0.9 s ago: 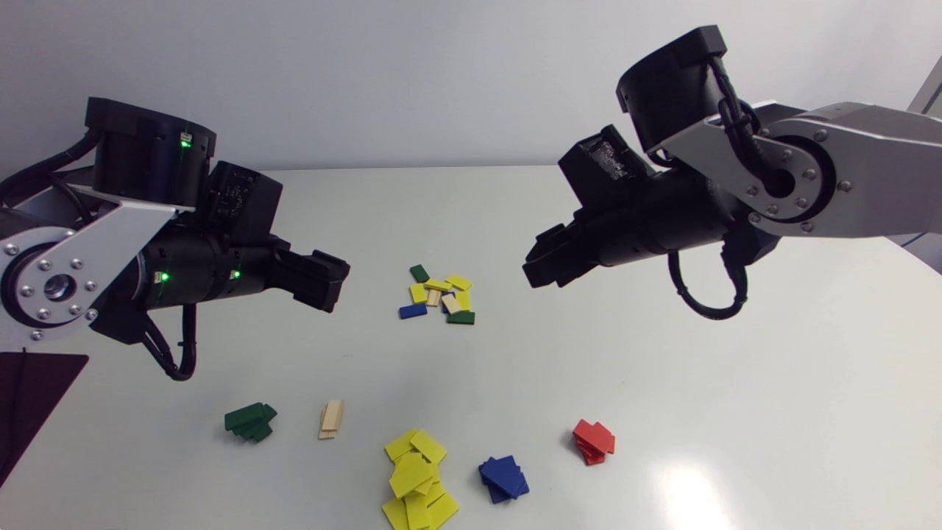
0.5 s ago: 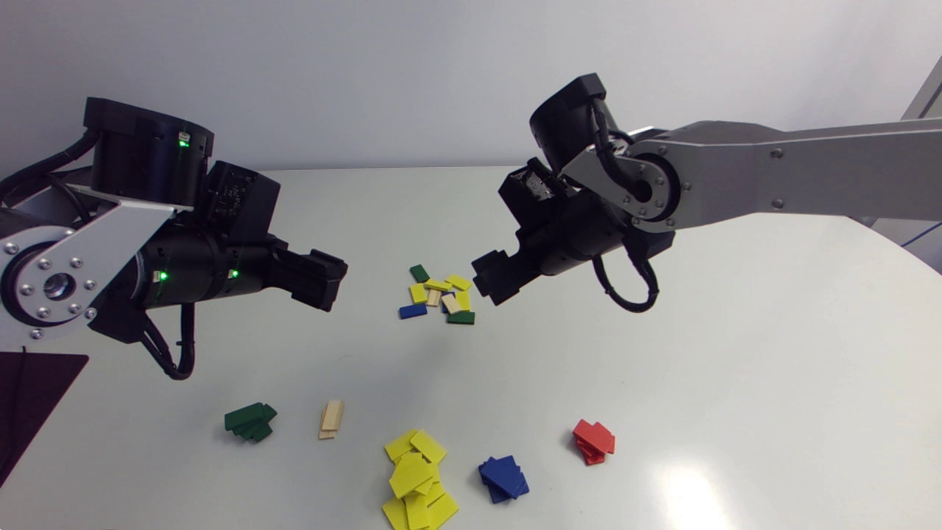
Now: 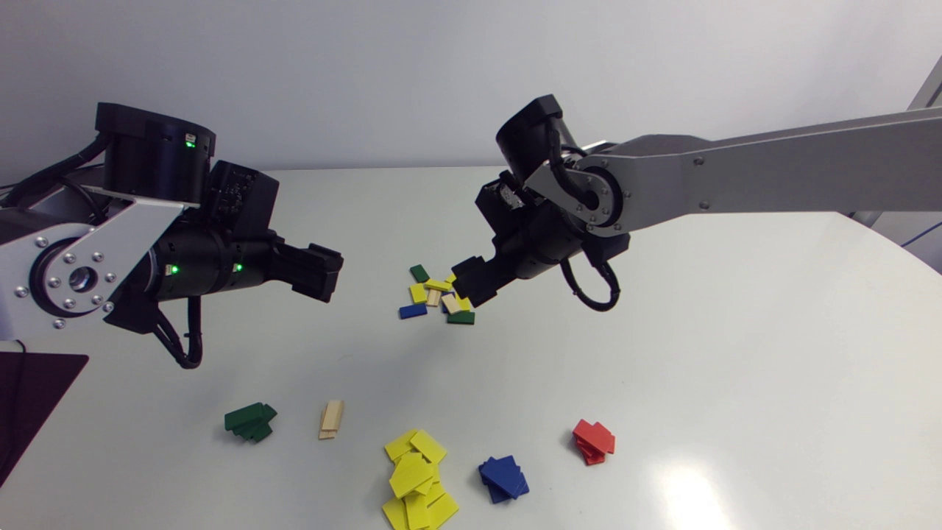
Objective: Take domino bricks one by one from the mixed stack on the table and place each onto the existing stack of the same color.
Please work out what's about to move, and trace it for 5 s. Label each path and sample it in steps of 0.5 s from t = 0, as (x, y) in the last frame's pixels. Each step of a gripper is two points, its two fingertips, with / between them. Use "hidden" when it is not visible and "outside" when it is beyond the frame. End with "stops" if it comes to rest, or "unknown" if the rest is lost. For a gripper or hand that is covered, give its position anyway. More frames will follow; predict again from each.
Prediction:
robot's left gripper: (281, 246)/(344, 269) (288, 250)/(347, 273) (290, 252)/(346, 275) (289, 252)/(344, 276) (292, 259)/(347, 283) (292, 260)/(346, 285) (292, 260)/(346, 285) (292, 260)/(346, 285) (292, 260)/(346, 285) (292, 265)/(346, 290) (261, 261)/(318, 281)
robot's right gripper: (462, 296)/(505, 271) (448, 297)/(488, 273) (435, 293)/(474, 271) (431, 303)/(469, 281) (432, 316)/(470, 294) (435, 321)/(469, 300) (437, 316)/(463, 301) (445, 314)/(460, 305) (452, 310)/(460, 306) (426, 313)/(434, 307) (385, 371)/(392, 362)

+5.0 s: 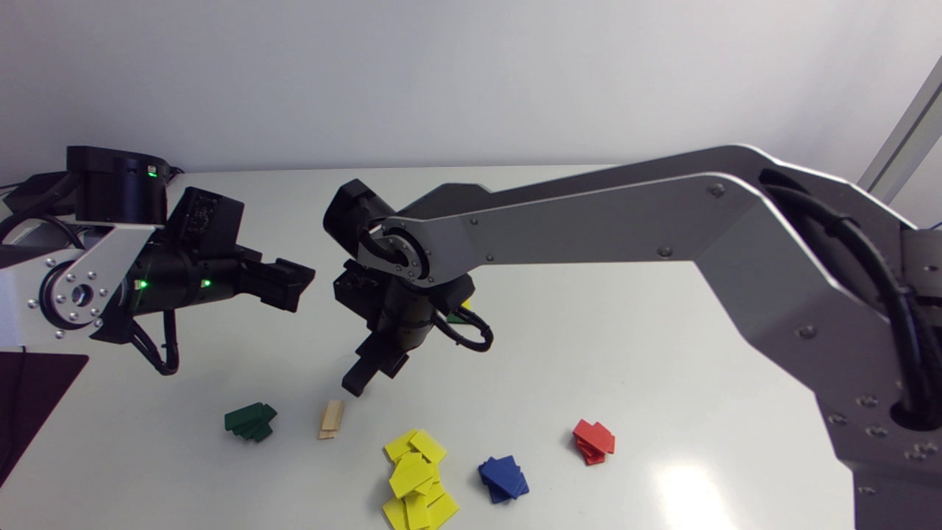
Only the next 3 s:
robot's left gripper: (261, 261)/(318, 281) (232, 265)/(290, 282) (214, 264)/(274, 280) (207, 264)/(267, 280) stops
robot's right gripper: (385, 371)/(392, 362) (366, 392)/(373, 381) (348, 407)/(354, 396) (336, 417)/(342, 406) (327, 415)/(333, 404) (332, 427)/(337, 416) (327, 435)/(341, 408)

